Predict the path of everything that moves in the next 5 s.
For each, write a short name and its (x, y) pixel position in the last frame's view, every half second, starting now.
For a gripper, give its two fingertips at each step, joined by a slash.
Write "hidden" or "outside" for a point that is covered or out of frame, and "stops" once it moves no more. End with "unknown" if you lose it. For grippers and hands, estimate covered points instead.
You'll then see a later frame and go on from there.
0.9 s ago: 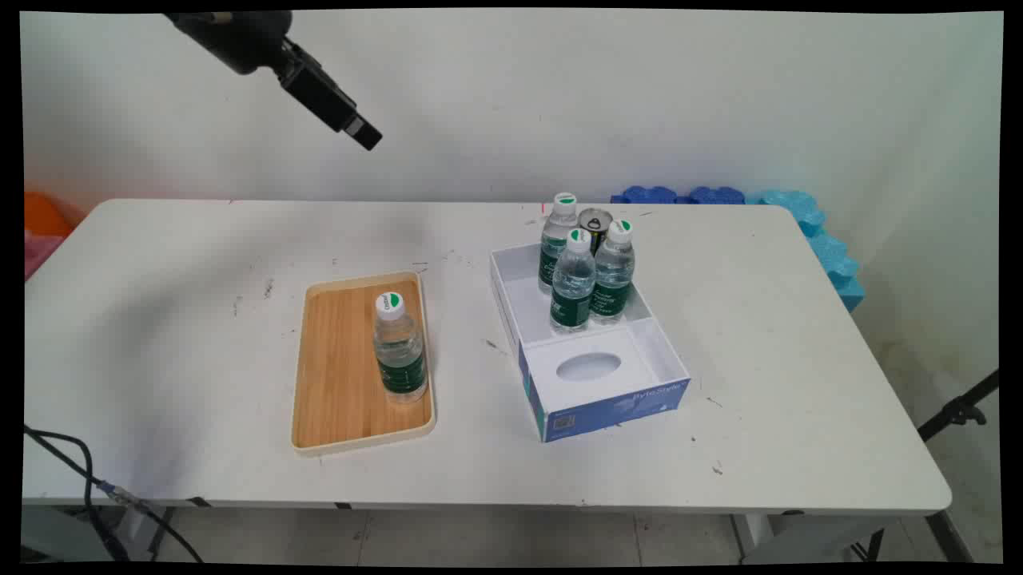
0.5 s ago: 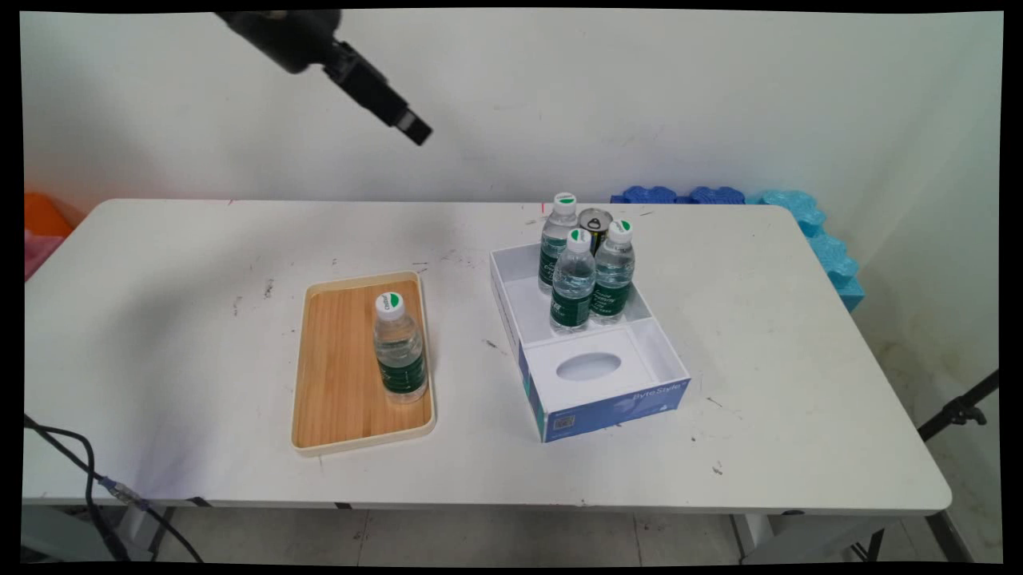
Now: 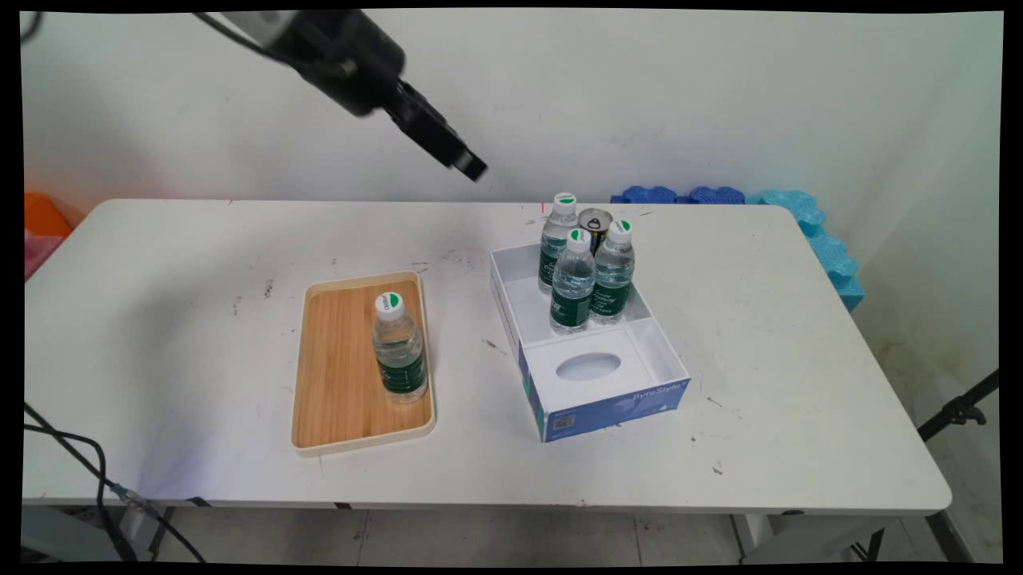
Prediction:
clear water bottle with green label: (572, 283) (572, 283) (572, 283) (572, 283) (572, 283) (576, 276) (566, 253) (515, 195) (427, 169) (369, 200) (348, 244)
black two-finger gripper: (476, 177)/(484, 168) (511, 248)/(520, 238) (535, 274)/(539, 254) (558, 297)/(556, 266) (579, 313)/(572, 276) (584, 299)/(578, 271) (575, 274)/(571, 248) (525, 220)/(523, 188) (436, 193)/(439, 162) (374, 222)/(383, 192) (350, 266)/(360, 236)

